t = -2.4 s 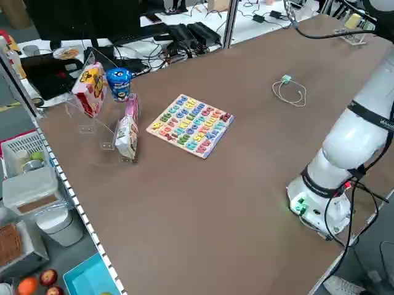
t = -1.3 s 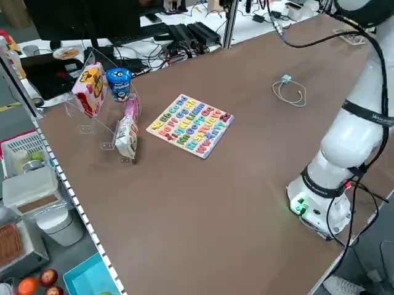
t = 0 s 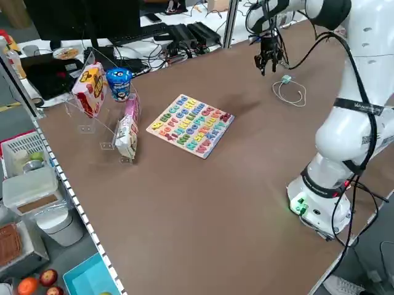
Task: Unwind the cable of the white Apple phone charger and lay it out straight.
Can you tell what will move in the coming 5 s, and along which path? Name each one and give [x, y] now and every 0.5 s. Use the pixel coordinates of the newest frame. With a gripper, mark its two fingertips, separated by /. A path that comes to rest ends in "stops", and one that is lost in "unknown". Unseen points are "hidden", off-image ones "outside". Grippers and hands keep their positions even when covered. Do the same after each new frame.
right gripper: [263, 76]/[274, 72] [265, 81]/[274, 79] [268, 85]/[276, 83] [269, 87]/[277, 85] [268, 89]/[276, 87] [269, 90]/[276, 89] [272, 92]/[279, 91] [272, 92]/[276, 91] [271, 92]/[274, 92] stops

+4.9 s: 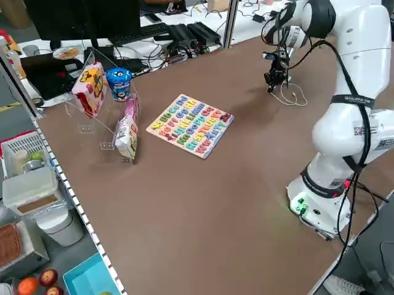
white phone charger with cable: [289, 91] [289, 90] [288, 90] [291, 89] [300, 86] [304, 90] [308, 94] [312, 98] stops
left gripper: outside outside outside outside outside outside outside [297, 37]/[315, 40] [287, 52]/[305, 55] [284, 61]/[301, 64] [283, 68]/[300, 71]
right gripper: [268, 92]/[271, 92] [270, 86]/[272, 86] [271, 80]/[273, 80] [282, 73]/[284, 72] [307, 63]/[310, 62] outside outside outside outside outside outside

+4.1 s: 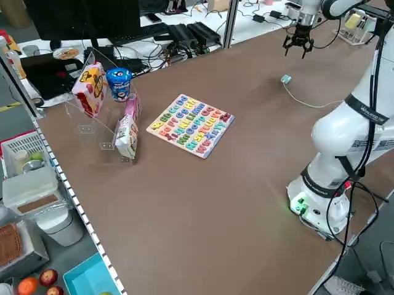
white phone charger with cable: [312, 98] [312, 99] [312, 99] [312, 100] [313, 100] [314, 101] [315, 101] [315, 94] [317, 84] [320, 73] [321, 69]
left gripper: [286, 55]/[303, 58] [284, 62]/[301, 65] [282, 70]/[299, 72] [281, 77]/[297, 79] [281, 78]/[295, 80] [282, 80]/[293, 82] [282, 82]/[291, 83] [279, 74]/[288, 75] [276, 64]/[284, 65] [273, 54]/[279, 54] [269, 52]/[275, 52]

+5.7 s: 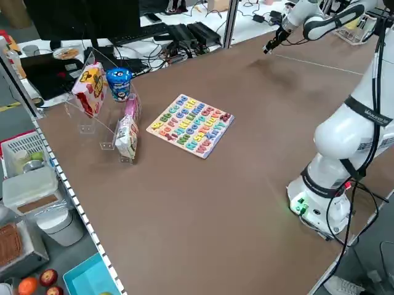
white phone charger with cable: [322, 65] [321, 68] [321, 72] [316, 79] [311, 86] [306, 94] stops
left gripper: [265, 53]/[269, 52] [265, 56]/[268, 57] [265, 60]/[268, 61] [266, 55]/[269, 56] [268, 48]/[271, 47] [270, 42]/[274, 39] outside outside outside outside outside
right gripper: outside outside outside outside outside [340, 42]/[356, 43] [311, 37]/[327, 36] [275, 29]/[291, 28] [239, 22]/[255, 19] outside outside

